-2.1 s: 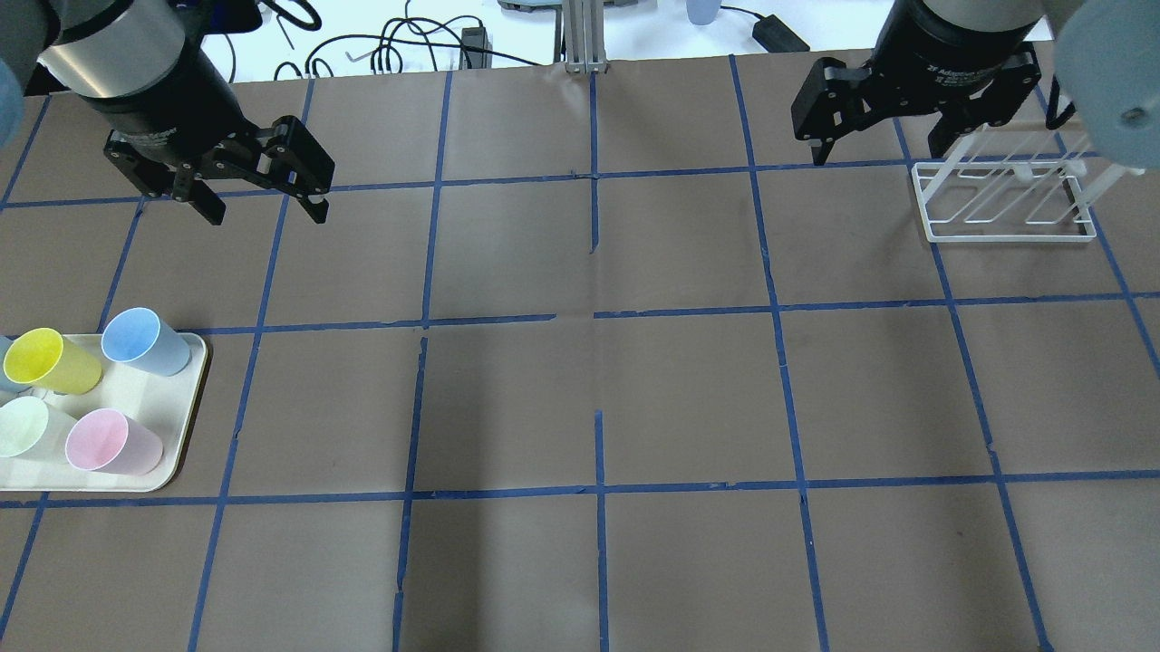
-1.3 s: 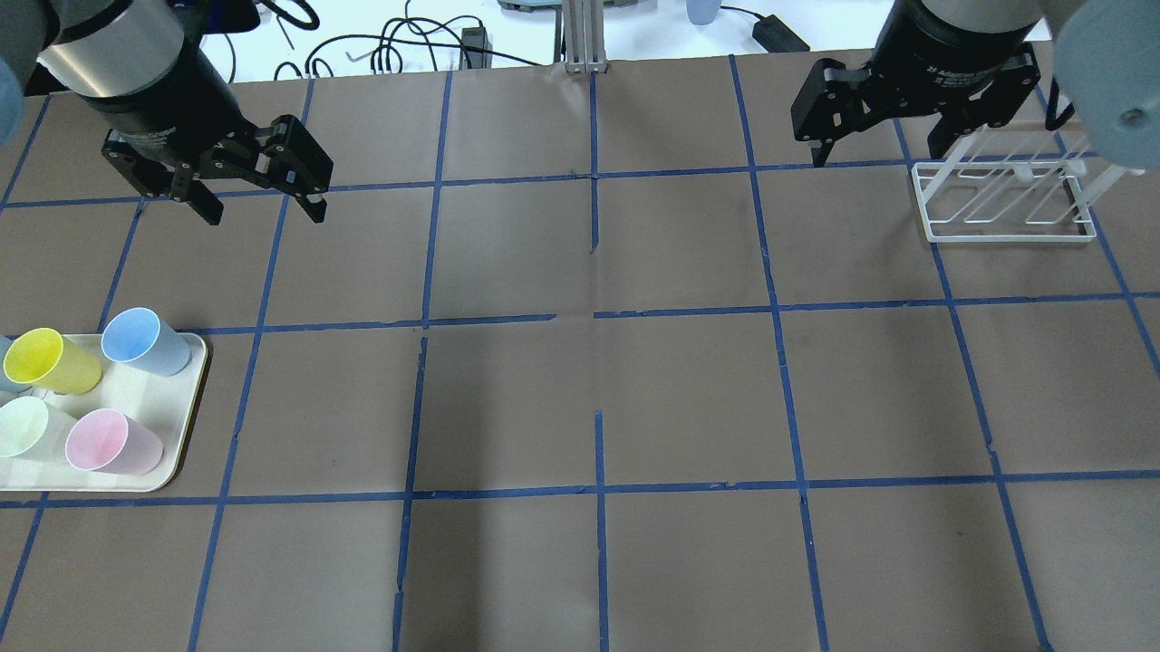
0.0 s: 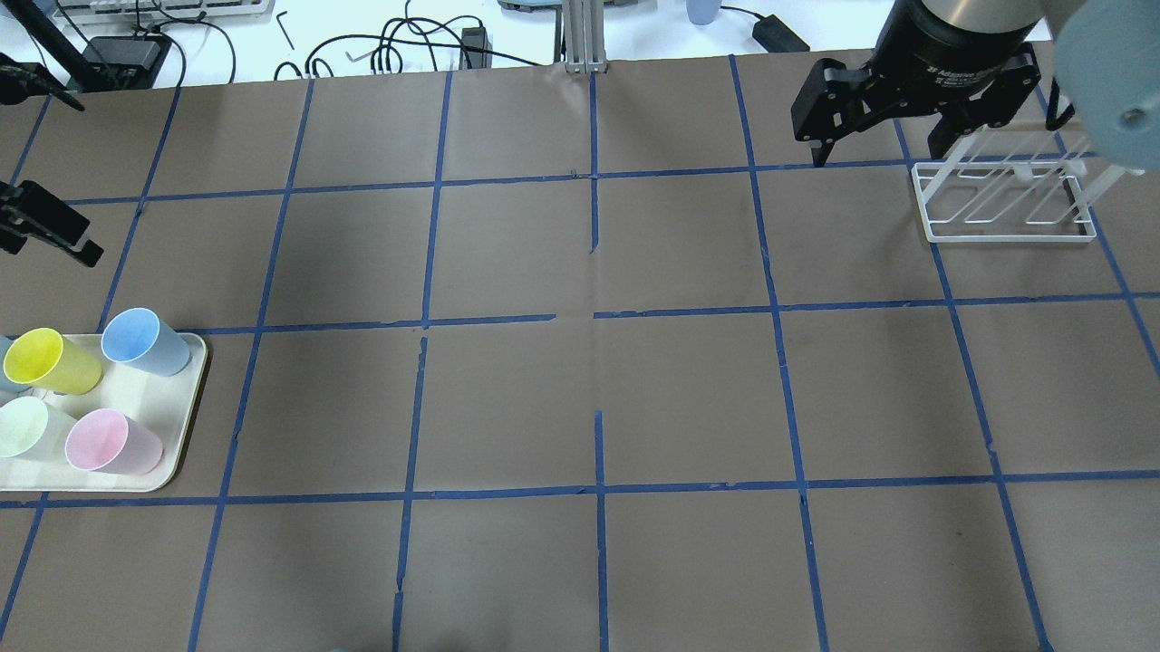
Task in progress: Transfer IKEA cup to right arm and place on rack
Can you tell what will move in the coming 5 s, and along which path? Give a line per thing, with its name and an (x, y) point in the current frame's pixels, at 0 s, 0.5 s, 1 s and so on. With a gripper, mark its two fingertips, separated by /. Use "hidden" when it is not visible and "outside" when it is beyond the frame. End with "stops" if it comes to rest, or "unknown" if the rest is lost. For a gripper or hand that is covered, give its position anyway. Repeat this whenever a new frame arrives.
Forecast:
yellow plastic cup: (54, 362) (54, 362) (54, 362) (54, 362) (54, 362) (54, 362) (54, 362) (54, 362) (48, 354) (113, 318) (208, 271)
robot's left gripper: (32, 246)/(101, 258) outside/(14, 294) outside/(21, 309) outside/(25, 336) (9, 320)/(40, 347) (21, 326)/(49, 352) (25, 327)/(51, 351) (44, 339)/(53, 348) (46, 340)/(47, 341) (12, 304)/(12, 305) (92, 250)/(92, 251)

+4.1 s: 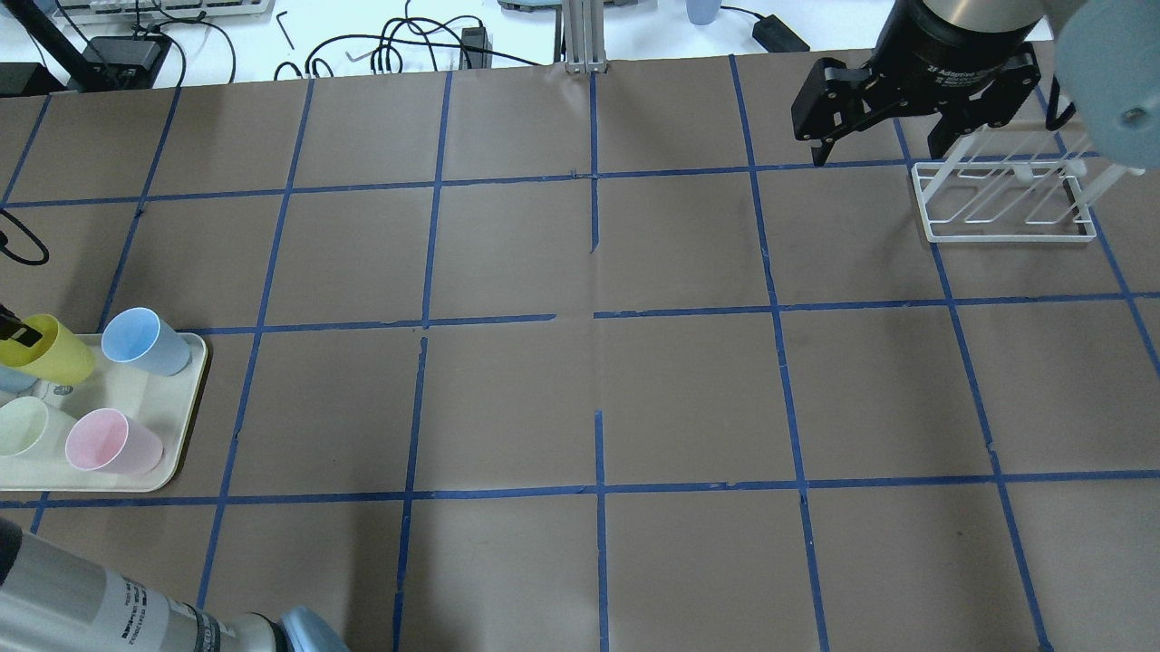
yellow plastic cup: (45, 351) (141, 304) (236, 257) (342, 213) (493, 183) (629, 165) (733, 162) (790, 165) (797, 166) stops
robot's left gripper: (40, 336)/(40, 336) (13, 286)/(14, 286) (141, 238)/(142, 239) (333, 216)/(333, 216) (499, 191)/(499, 191) (626, 179)/(625, 179) (728, 178)/(728, 177) (778, 183)/(778, 183) (785, 184)/(784, 183) stops
robot's right gripper: (821, 155)/(928, 151) (821, 154)/(928, 149) (816, 151)/(922, 151) (824, 140)/(923, 167) (870, 99)/(948, 167) (873, 50)/(920, 159) (852, 28)/(885, 153) (839, 33)/(866, 158) (837, 63)/(871, 183) (836, 90)/(878, 207) (819, 95)/(864, 213)

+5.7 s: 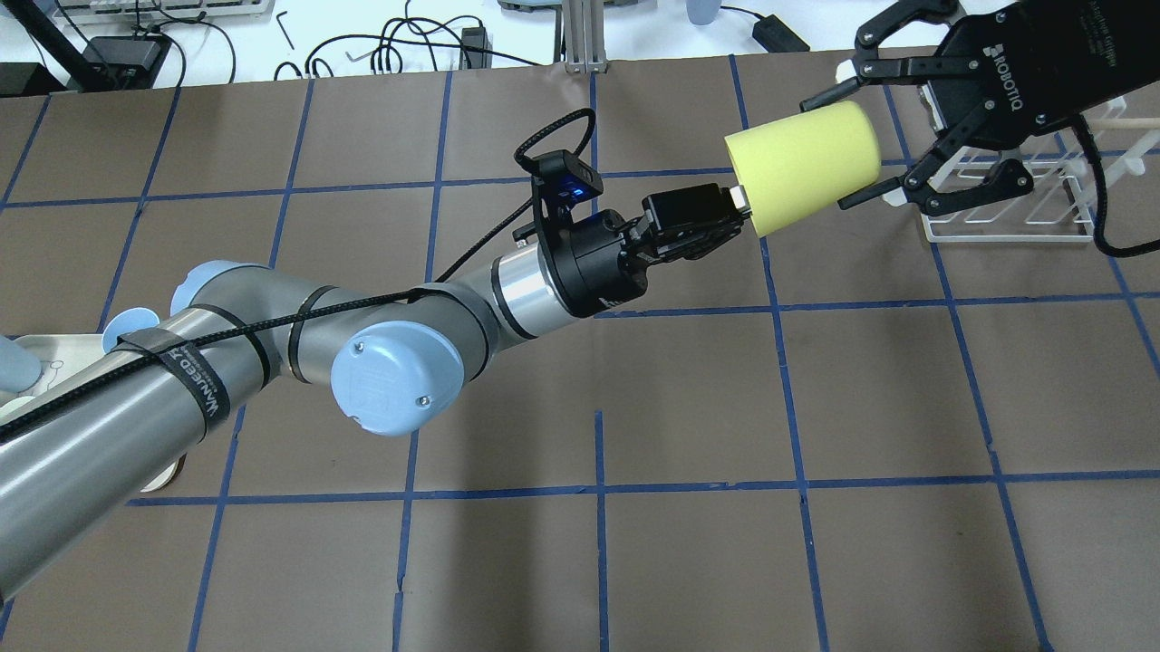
yellow plastic cup: (803, 165) (802, 162) (810, 149) (830, 130) (900, 139) (979, 167) (1019, 147) (1050, 122) (1066, 103) (1049, 122) (1033, 138)
robot's left gripper: (790, 185)/(789, 184) (791, 196)/(786, 182) (780, 199)/(767, 169) (735, 200)/(722, 166) (660, 222)/(654, 189) (541, 261)/(556, 239) (396, 259)/(447, 260) (280, 215)/(352, 228) (271, 207)/(358, 217) (263, 202)/(352, 209) (259, 201)/(349, 207)
robot's right gripper: (802, 105)/(842, 206) (801, 115)/(834, 197) (804, 111)/(836, 194) (826, 75)/(860, 158) (891, 97)/(943, 163) (966, 135)/(1033, 175) (1003, 127)/(1072, 145) (1028, 99)/(1093, 104) (1045, 86)/(1106, 87) (1031, 106)/(1088, 108) (1017, 127)/(1072, 129)

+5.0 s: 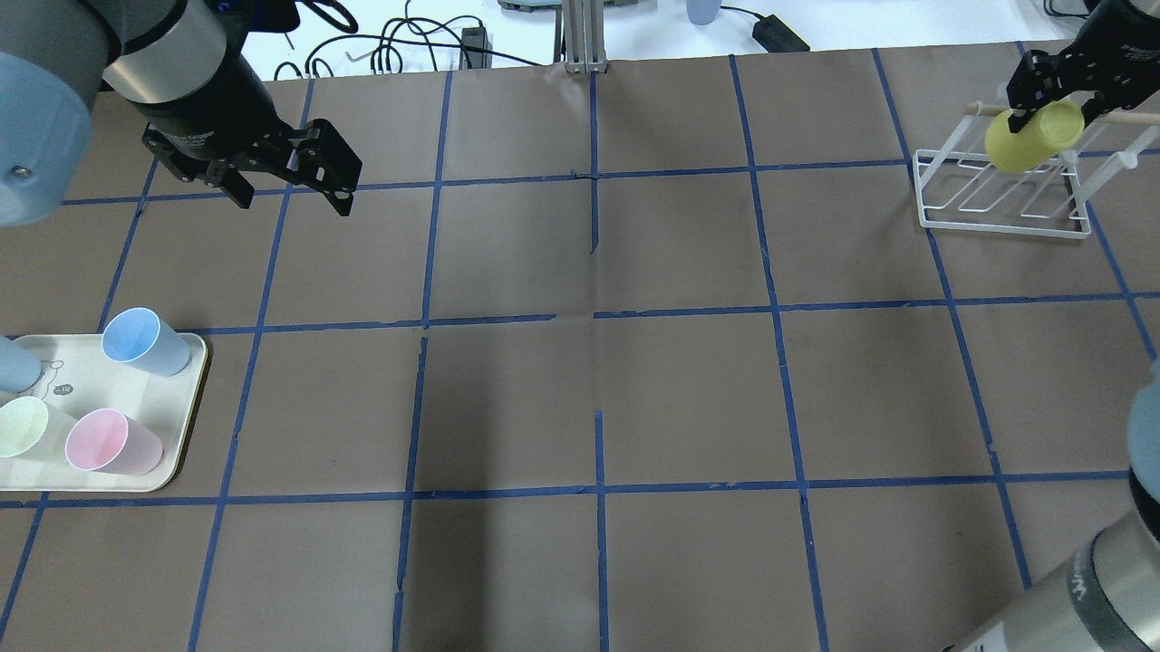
yellow plastic cup: (1033, 138) (1032, 138) (1030, 142) (1023, 156) (1017, 163) (998, 168) (997, 181) stops
robot's left gripper: (259, 201)/(349, 207) (257, 196)/(347, 202) (256, 194)/(346, 200) (255, 192)/(345, 198) (254, 192)/(344, 198) (254, 192)/(344, 198) (253, 192)/(344, 198) (254, 193)/(344, 199) (246, 191)/(336, 198) (228, 194)/(317, 198) (232, 191)/(324, 191)
robot's right gripper: (1017, 127)/(1072, 129) (1016, 127)/(1070, 129) (1014, 131)/(1069, 133) (1008, 145)/(1062, 147) (1002, 153)/(1054, 155) (994, 149)/(1067, 153) (1011, 132)/(1093, 135) (1020, 132)/(1114, 136) (958, 145)/(1062, 149) (839, 174)/(944, 173) (806, 198)/(910, 196)

